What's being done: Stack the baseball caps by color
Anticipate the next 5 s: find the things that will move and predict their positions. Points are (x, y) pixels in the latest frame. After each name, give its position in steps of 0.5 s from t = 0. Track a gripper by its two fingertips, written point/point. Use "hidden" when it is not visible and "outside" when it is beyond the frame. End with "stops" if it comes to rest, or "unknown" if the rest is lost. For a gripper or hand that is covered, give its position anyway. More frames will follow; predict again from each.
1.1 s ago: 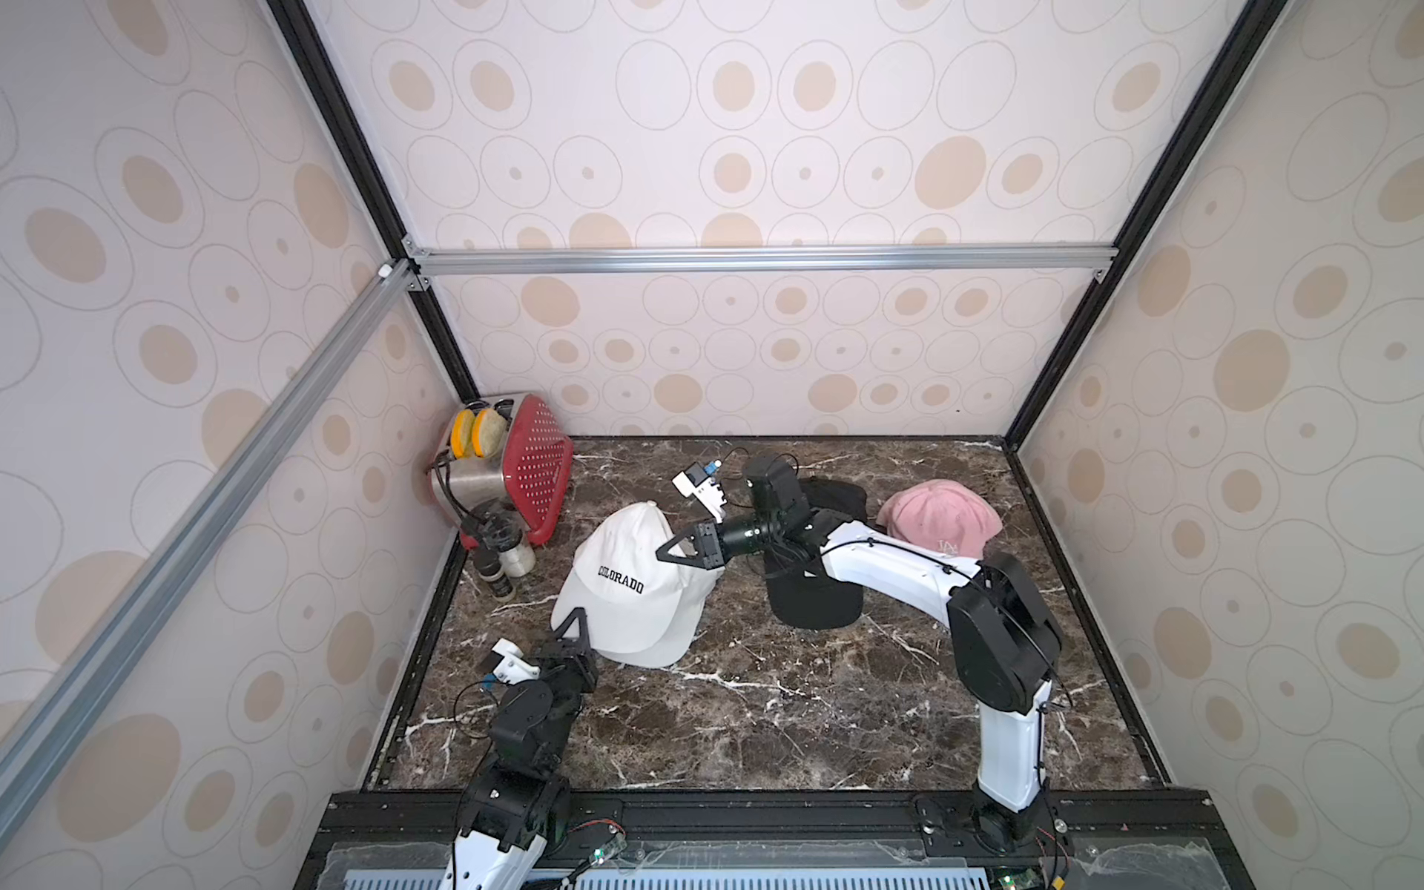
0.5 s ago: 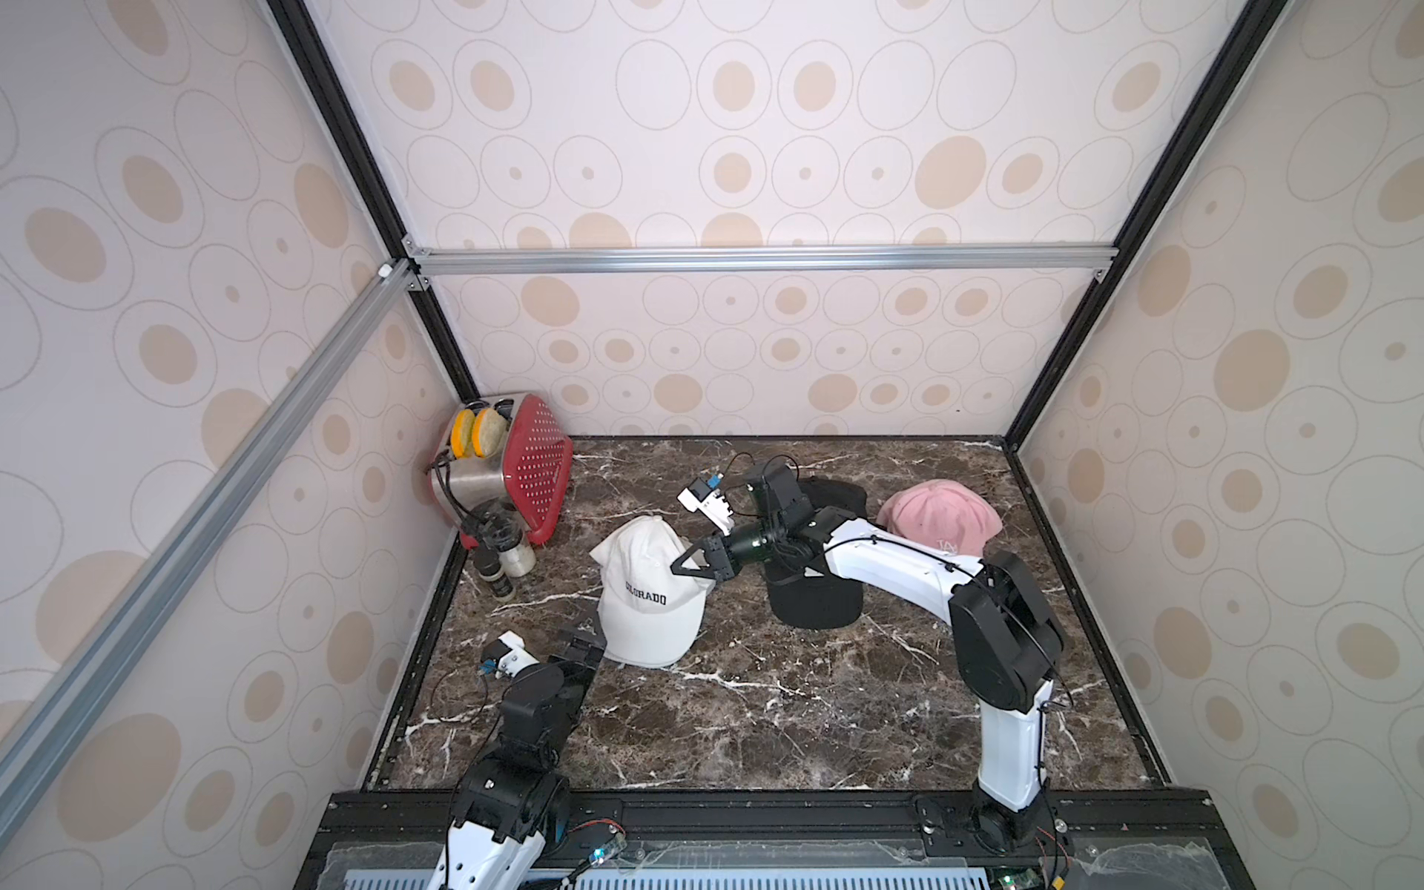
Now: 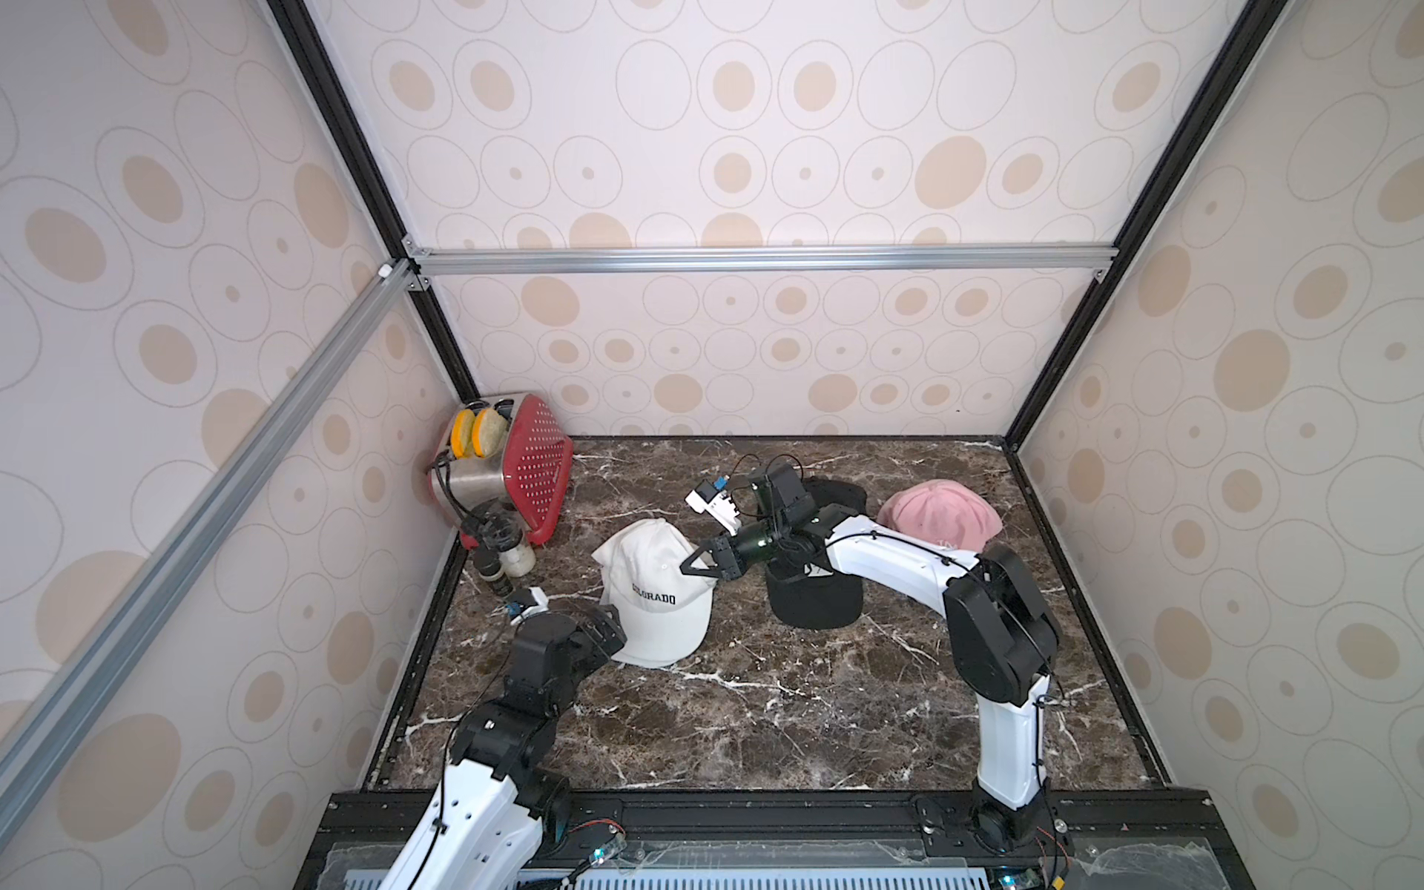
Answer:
white Colorado baseball cap: (654, 592) (652, 599) (652, 601) (652, 603) (652, 603) (652, 602) (653, 601) (657, 588) (683, 557) (697, 542) (699, 541)
robot's left gripper: (567, 644)/(613, 610) (607, 622)/(650, 604) (623, 642)/(663, 624) (623, 648)/(664, 630) (619, 647)/(661, 629) (619, 647)/(661, 629) (619, 646)/(663, 628) (619, 645)/(663, 626) (637, 613)/(679, 593) (645, 589)/(683, 565) (493, 550)/(552, 522)
robot's right gripper: (682, 569)/(683, 568) (682, 577)/(683, 576) (685, 587)/(693, 583) (692, 553)/(726, 535) (665, 562)/(693, 546) (646, 562)/(673, 550) (639, 563)/(662, 549) (624, 567)/(652, 557) (705, 528)/(737, 517) (826, 528)/(872, 520) (947, 544)/(1013, 546)

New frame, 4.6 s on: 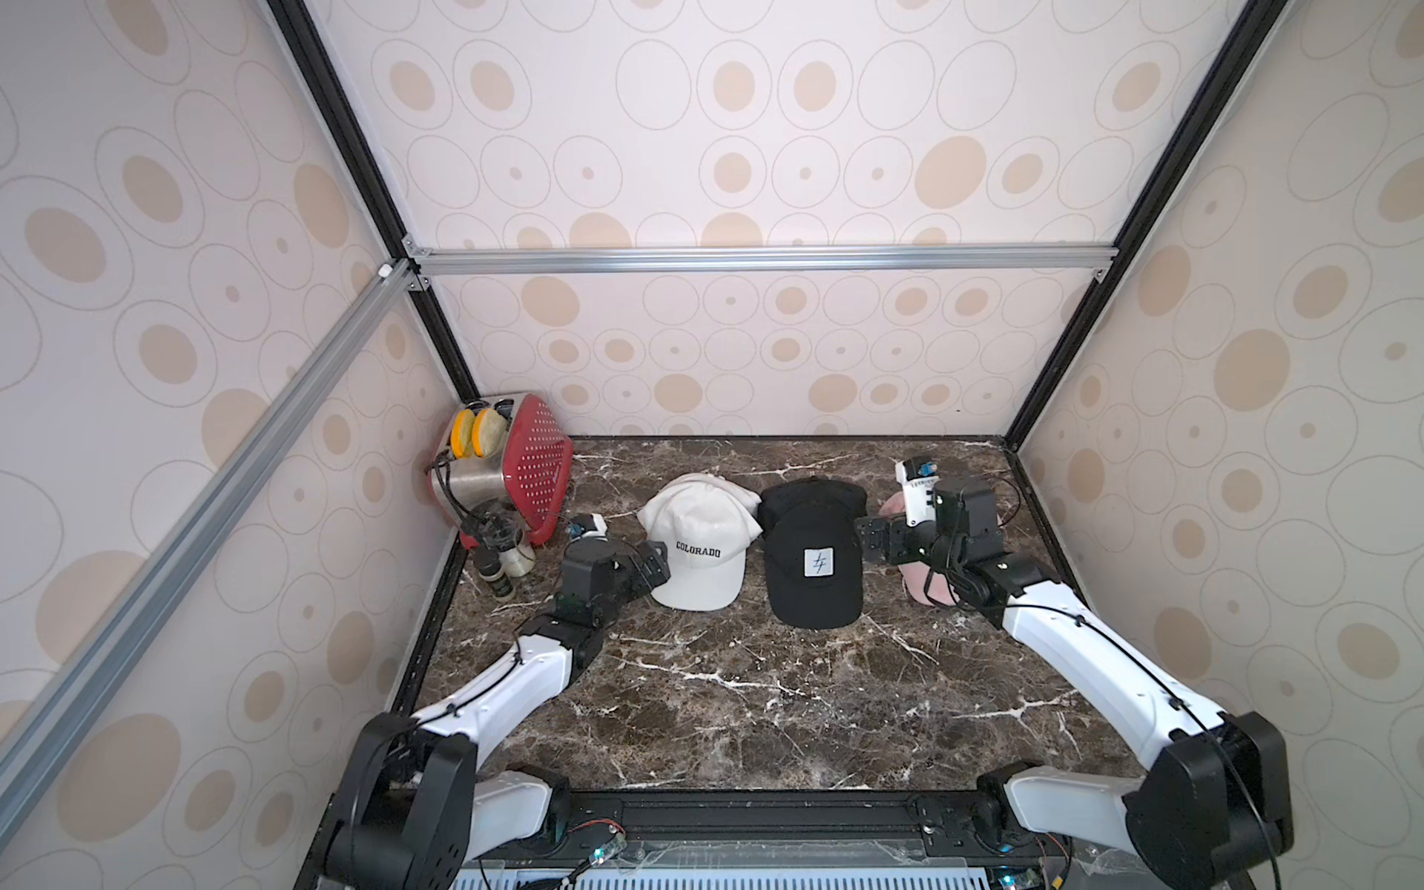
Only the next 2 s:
robot's left gripper: (618, 569)/(662, 547) (490, 561)/(549, 541) (528, 560)/(584, 556) stops
robot's right gripper: (856, 523)/(911, 515) (974, 555)/(1040, 565) (951, 567)/(1012, 569) (929, 571)/(986, 567) (925, 560)/(981, 553)

